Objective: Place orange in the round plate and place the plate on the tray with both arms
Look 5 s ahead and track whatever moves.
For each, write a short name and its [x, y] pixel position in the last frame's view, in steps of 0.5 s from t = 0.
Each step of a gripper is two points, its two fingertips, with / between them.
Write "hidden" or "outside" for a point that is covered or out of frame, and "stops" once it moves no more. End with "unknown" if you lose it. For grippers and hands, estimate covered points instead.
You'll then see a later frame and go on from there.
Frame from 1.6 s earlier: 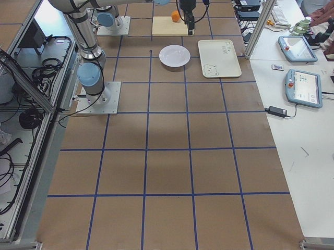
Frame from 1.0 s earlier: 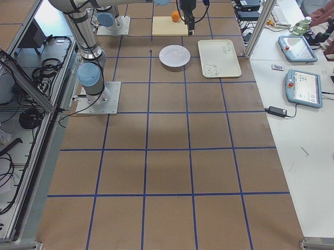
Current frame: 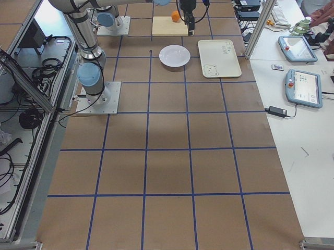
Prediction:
orange: [176, 16] [176, 16] [176, 16] [176, 16] [176, 16] [176, 16] [176, 16] [177, 19] [181, 28] [182, 37] [179, 44]
robot's left gripper: outside outside outside [176, 2]/[174, 8] [177, 7]/[173, 12] [179, 11]/[175, 16] [178, 13]/[175, 17] [180, 15]/[178, 19] [184, 23]/[185, 27] [179, 36]/[183, 41] [174, 48]/[178, 52]

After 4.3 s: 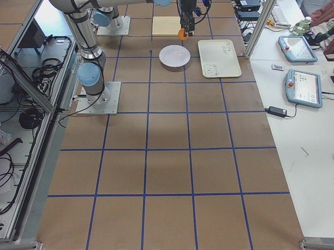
orange: [183, 34] [180, 41] [178, 49] [175, 56] [175, 56] [175, 56] hidden hidden hidden hidden hidden
robot's left gripper: [182, 32]/[185, 36] [175, 44]/[179, 48] [174, 51]/[177, 55] [179, 41]/[183, 46] [183, 14]/[186, 20] outside outside outside outside stops
robot's right gripper: [187, 26]/[190, 36] [187, 26]/[190, 36] [187, 26]/[190, 36] [187, 26]/[190, 36] [189, 27]/[191, 38] [191, 39]/[191, 52] [183, 51]/[182, 64] [182, 57]/[180, 69] [180, 58]/[178, 70] [180, 58]/[178, 69] [178, 60]/[176, 70]

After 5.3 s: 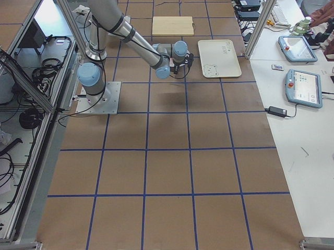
orange: hidden hidden hidden [184, 51] hidden hidden hidden hidden hidden hidden [225, 55]
white round plate: [174, 56] [174, 56] [176, 55] [180, 53] [189, 53] [204, 53] [219, 53] [220, 55] [221, 58] stops
robot's right gripper: [178, 60]/[176, 70] [175, 63]/[174, 67] [174, 64]/[173, 67] [176, 63]/[176, 64] [186, 56]/[185, 57] [209, 52]/[209, 53] [218, 59]/[218, 60] [219, 65]/[218, 67] [225, 66]/[223, 76] [215, 62]/[215, 72] [197, 45]/[198, 55]

